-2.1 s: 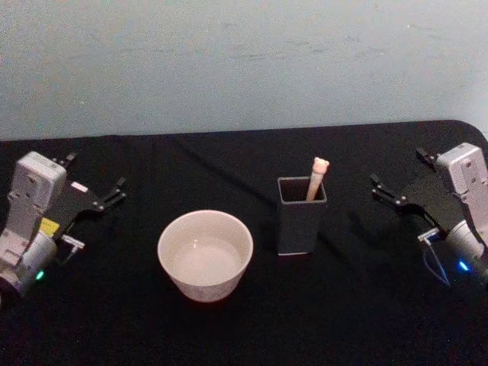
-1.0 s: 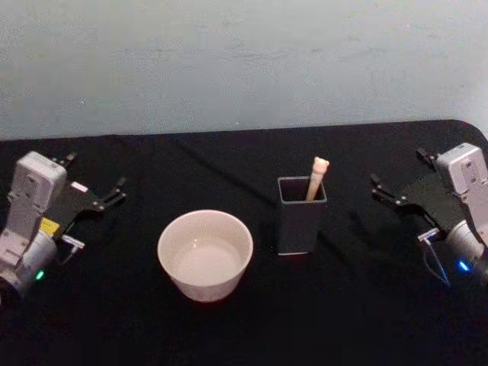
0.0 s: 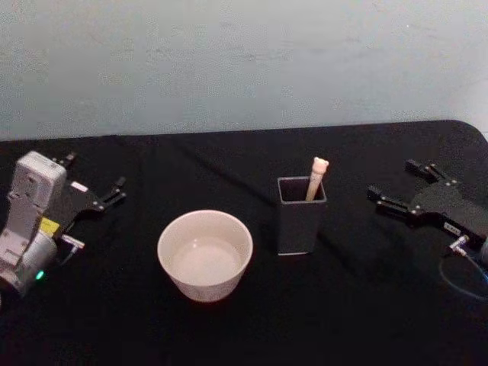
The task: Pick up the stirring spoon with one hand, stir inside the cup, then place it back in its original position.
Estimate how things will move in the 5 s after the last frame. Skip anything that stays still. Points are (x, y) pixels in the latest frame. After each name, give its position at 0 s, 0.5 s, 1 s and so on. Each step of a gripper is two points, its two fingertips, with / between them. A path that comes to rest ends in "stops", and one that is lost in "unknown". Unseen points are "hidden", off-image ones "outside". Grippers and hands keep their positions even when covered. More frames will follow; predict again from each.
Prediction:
metal spoon with beige handle: (309, 203) (309, 203) (309, 203) (309, 203) (309, 203) (309, 203) (309, 203) (310, 203) (311, 202) (313, 190) (318, 161)
robot's right gripper: (373, 190)/(410, 165) (332, 195)/(365, 167) (308, 184)/(341, 159) (299, 179)/(332, 156) (300, 179)/(332, 156) (300, 178)/(331, 156) (308, 172)/(323, 161) (313, 170)/(321, 164) (313, 170)/(321, 165) (315, 162)/(322, 157) (326, 132)/(333, 127)

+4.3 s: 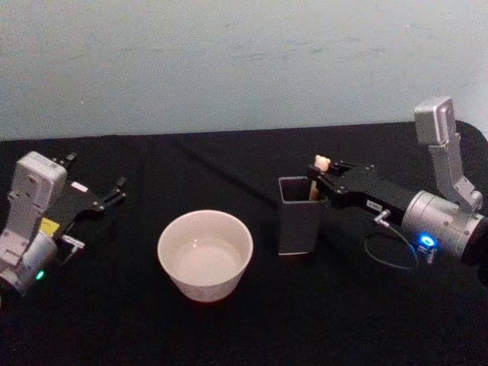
metal spoon with beige handle: (311, 201) (316, 172) (321, 143) (299, 151) (260, 182) (223, 214) (199, 235) (194, 217) (202, 224) (212, 239) (215, 235)
robot's right gripper: (314, 168)/(321, 163) (321, 144)/(328, 139) (333, 107)/(341, 104) (323, 81)/(331, 78) (268, 115)/(274, 110) (222, 177)/(228, 169) (195, 202)/(201, 194) (182, 184)/(189, 177) (214, 168)/(221, 162) (229, 204)/(235, 197) (193, 215)/(200, 207)

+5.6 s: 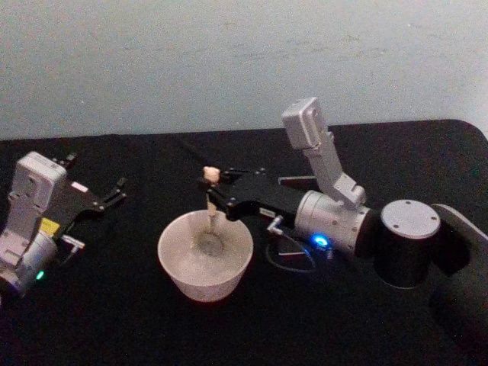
metal spoon with beige handle: (211, 213) (229, 225) (212, 242) (197, 226) (218, 220) (213, 244) (198, 234) (210, 217) (224, 217) (223, 213) (242, 164)
robot's right gripper: (204, 180)/(211, 173) (231, 196)/(237, 188) (202, 214)/(209, 206) (190, 188)/(197, 180) (217, 187)/(224, 179) (209, 217)/(215, 208) (186, 205)/(192, 196) (206, 178)/(213, 171) (219, 192)/(226, 184) (219, 176)/(227, 169) (250, 119)/(258, 114)

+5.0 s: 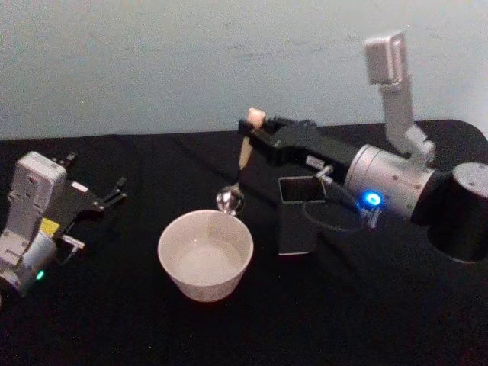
metal spoon with beige handle: (242, 164) (286, 128) (302, 142) (313, 159) (307, 185) (306, 197) (307, 198) (309, 201) stops
robot's right gripper: (250, 119)/(258, 114) (299, 85)/(307, 82) (328, 95)/(336, 92) (319, 123)/(327, 120) (311, 153)/(319, 150) (312, 164)/(320, 161) (313, 164)/(321, 161) (312, 164)/(321, 161) (302, 167)/(328, 157) (308, 135)/(347, 123) (350, 123)/(397, 113)

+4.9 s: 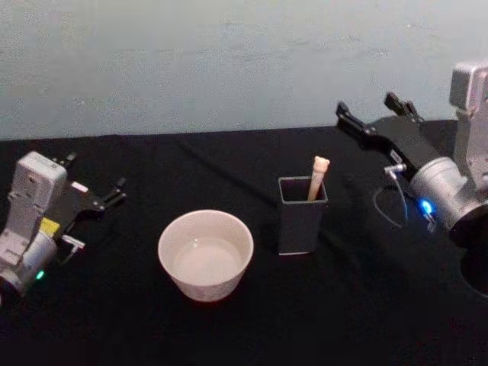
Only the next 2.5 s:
robot's right gripper: (346, 113)/(393, 103) (350, 187)/(395, 172) (348, 192)/(393, 178) stops

